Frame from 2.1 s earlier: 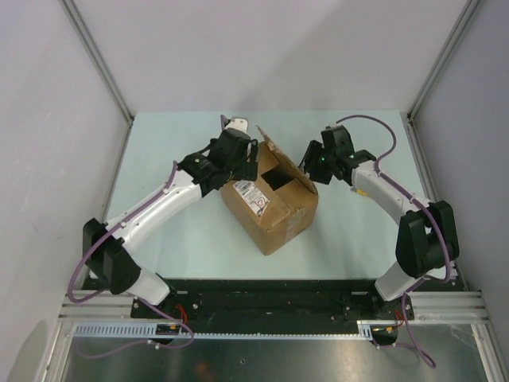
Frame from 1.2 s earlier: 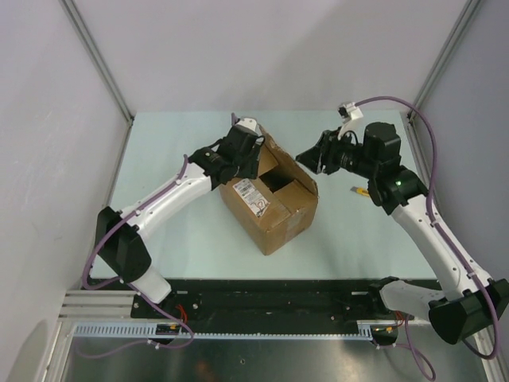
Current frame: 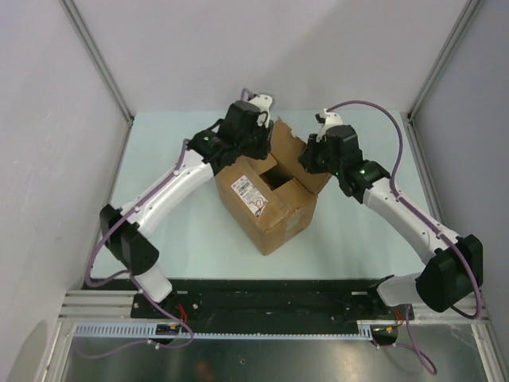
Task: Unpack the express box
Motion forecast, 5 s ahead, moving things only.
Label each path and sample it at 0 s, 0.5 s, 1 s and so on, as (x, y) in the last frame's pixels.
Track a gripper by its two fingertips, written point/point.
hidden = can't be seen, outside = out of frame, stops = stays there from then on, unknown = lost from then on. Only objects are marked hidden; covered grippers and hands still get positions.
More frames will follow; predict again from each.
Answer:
robot's left gripper: (263, 146)/(270, 148) (262, 171)/(265, 172) (256, 169)/(260, 171) (200, 163)/(201, 163) (191, 160)/(194, 159) (202, 158)/(207, 157) (218, 194)/(218, 194) (223, 193)/(223, 193) (223, 192)/(223, 192) (223, 189)/(224, 189) (224, 182)/(225, 182)
robot's right gripper: (299, 159)/(300, 159) (300, 164)/(301, 164) (277, 178)/(279, 178) (260, 186)/(265, 184) (242, 199)/(246, 194) (235, 219)/(239, 213) (241, 202)/(252, 194) (252, 174)/(263, 168) (261, 189)/(271, 182) (271, 199)/(281, 193) (272, 197)/(281, 193)

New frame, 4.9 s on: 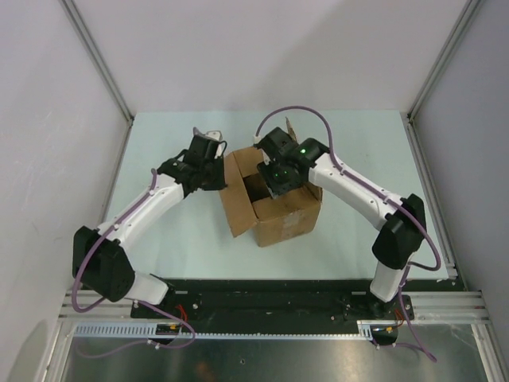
large cardboard shipping box: (273, 190) (273, 188) (276, 185) (275, 186) (270, 184) (266, 182) (265, 180) (263, 180) stops
small brown cardboard box: (267, 195) (267, 195) (267, 195) (267, 195) hidden hidden (260, 185) (259, 185) stops
robot's left gripper: (224, 184)/(225, 184) (243, 159)/(245, 159) (269, 173)/(270, 174) (265, 183)/(268, 185) (254, 168)/(270, 170) (249, 152)/(273, 153) (242, 132)/(266, 131) (237, 131)/(259, 128) (243, 132)/(258, 132) (241, 134)/(254, 132) (234, 141)/(247, 139)
robot's right gripper: (272, 196)/(281, 192) (281, 184)/(284, 183) (306, 169)/(316, 168) (309, 173)/(322, 173) (301, 172)/(314, 171) (296, 173)/(312, 171) (293, 172)/(311, 169) (292, 172)/(309, 169) (294, 173)/(308, 170) (280, 209)/(282, 207) (293, 213)/(293, 213)

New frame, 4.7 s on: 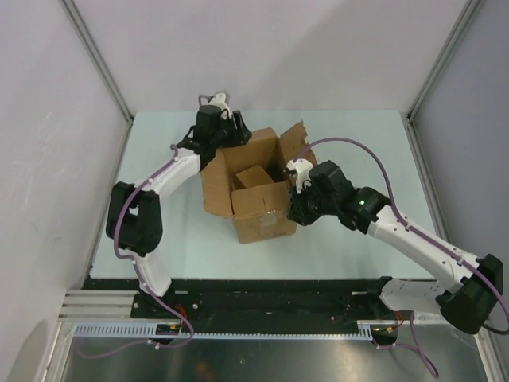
large cardboard shipping box: (259, 183) (261, 182) (263, 181) (267, 181) (266, 176) (264, 177) (260, 176) (259, 172) (255, 170) (266, 173) (272, 177)
small brown cardboard box: (259, 188) (258, 191) (258, 194) (259, 194) (258, 191) (257, 191) (254, 188) (252, 186) (250, 183) (258, 187) (263, 190)
robot's left gripper: (238, 137)/(252, 135) (222, 154)/(236, 152) (220, 172)/(235, 171) (227, 179)/(229, 179) (223, 180)/(224, 180) (221, 179)/(221, 179) (215, 177)/(215, 177) (215, 175)/(215, 175) (215, 172)/(216, 172) (220, 171)/(221, 171) (228, 174)/(228, 174)
robot's right gripper: (288, 216)/(289, 216) (303, 199)/(304, 199) (272, 162)/(277, 160) (249, 168)/(254, 166) (269, 182)/(272, 181) (278, 165)/(281, 164) (307, 165)/(311, 165) (311, 189)/(315, 188) (297, 187)/(301, 187) (297, 165)/(307, 165) (284, 149)/(299, 144)

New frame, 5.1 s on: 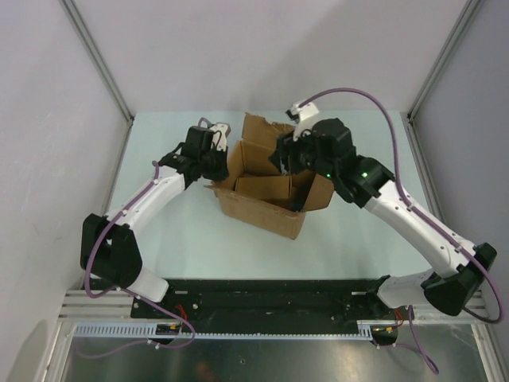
large cardboard shipping box: (273, 178) (275, 190) (278, 201) (290, 199) (290, 200) (289, 200) (288, 199) (289, 196) (287, 190) (285, 183) (284, 180)
small brown cardboard box: (263, 190) (269, 199) (275, 210) (282, 209) (283, 209) (283, 209) (282, 210) (280, 211) (278, 205) (273, 196) (269, 191)
blue tube: (284, 203) (286, 212) (286, 226) (294, 224) (294, 224) (293, 225) hidden hidden hidden (291, 205) (291, 205)
orange packet: hidden (277, 221) (276, 236) (285, 232) (284, 232) (282, 232) (281, 233) hidden hidden hidden hidden
robot's left gripper: (228, 174)/(228, 174) (233, 177)/(234, 178) (243, 180)/(243, 180) (249, 176)/(252, 178) (250, 170)/(254, 173) (251, 172)/(251, 172) (250, 169)/(250, 169) (250, 167)/(250, 167) (246, 164)/(246, 164) stops
robot's right gripper: (270, 157)/(284, 150) (268, 183)/(281, 175) (272, 194)/(287, 182) (274, 199)/(291, 188) (276, 204)/(293, 193) (280, 196)/(296, 184) (275, 203)/(291, 193) (275, 201)/(286, 198) (281, 195)/(286, 194) (274, 195)/(278, 194) (278, 203)/(281, 202)

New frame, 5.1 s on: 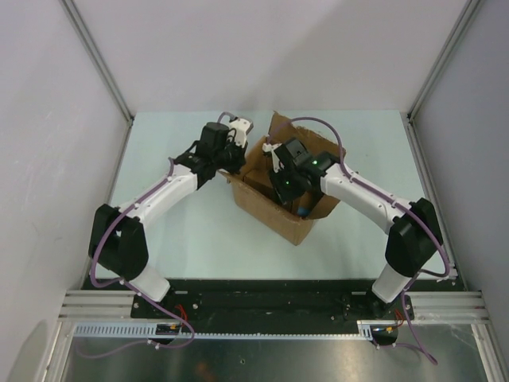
large cardboard shipping box: (284, 180) (285, 180) (285, 180) (285, 180) (285, 180) (286, 180) (286, 180) (286, 180) (285, 181) (283, 188) (279, 197)
small brown cardboard box: (269, 191) (269, 191) (269, 191) (269, 188) (303, 157) (362, 106) hidden hidden hidden hidden hidden
blue tube: (291, 205) (291, 205) (291, 205) (291, 205) (291, 205) (291, 205) (291, 205) (291, 205) (291, 206) (289, 213) (286, 223)
orange packet: hidden hidden hidden hidden hidden (286, 214) (286, 214) (286, 214) (286, 214) (284, 221) (280, 231)
robot's left gripper: (245, 161)/(245, 161) (245, 161)/(245, 161) (246, 160)/(246, 160) (246, 160)/(246, 160) (246, 160)/(246, 160) (246, 161)/(246, 161) (245, 162)/(245, 162) (244, 162)/(244, 162) (243, 164)/(243, 164) (239, 172)/(239, 172) (234, 185)/(234, 185)
robot's right gripper: (278, 202)/(283, 199) (277, 195)/(292, 186) (279, 202)/(297, 188) (286, 200)/(288, 198) (300, 173)/(305, 170) (367, 128)/(373, 129) (370, 148)/(384, 156) (356, 154)/(371, 162) (349, 128)/(368, 131) (280, 162)/(296, 152) (274, 189)/(287, 178)

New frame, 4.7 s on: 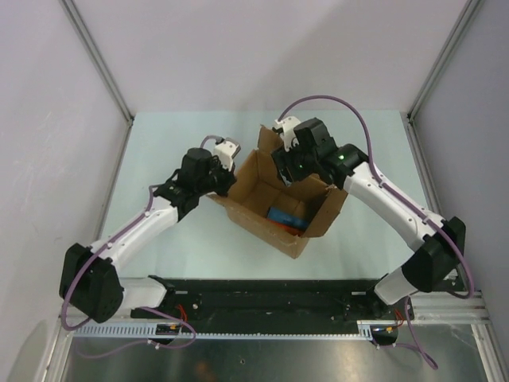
large cardboard shipping box: (281, 193) (276, 200) (274, 201) (272, 189) (271, 178) stops
blue tube: (287, 219) (284, 226) (282, 225) (282, 211) (283, 198) (283, 196) (282, 195) (283, 192) (289, 168) (342, 120) (358, 142)
orange packet: (282, 227) (279, 234) (275, 233) (275, 219) (275, 206) (274, 204) stops
robot's left gripper: (236, 179)/(236, 179) (232, 187)/(232, 187) (234, 178)/(234, 178) (239, 166)/(239, 166) (234, 148)/(234, 148) stops
robot's right gripper: (279, 177)/(293, 167) (271, 202)/(284, 190) (267, 206)/(280, 195) (265, 195)/(279, 186) (269, 189)/(281, 180) (268, 194)/(281, 183) (276, 193)/(282, 187) (279, 187)/(280, 186) (282, 157)/(284, 155) (346, 97)/(349, 98) (369, 121)/(371, 122)

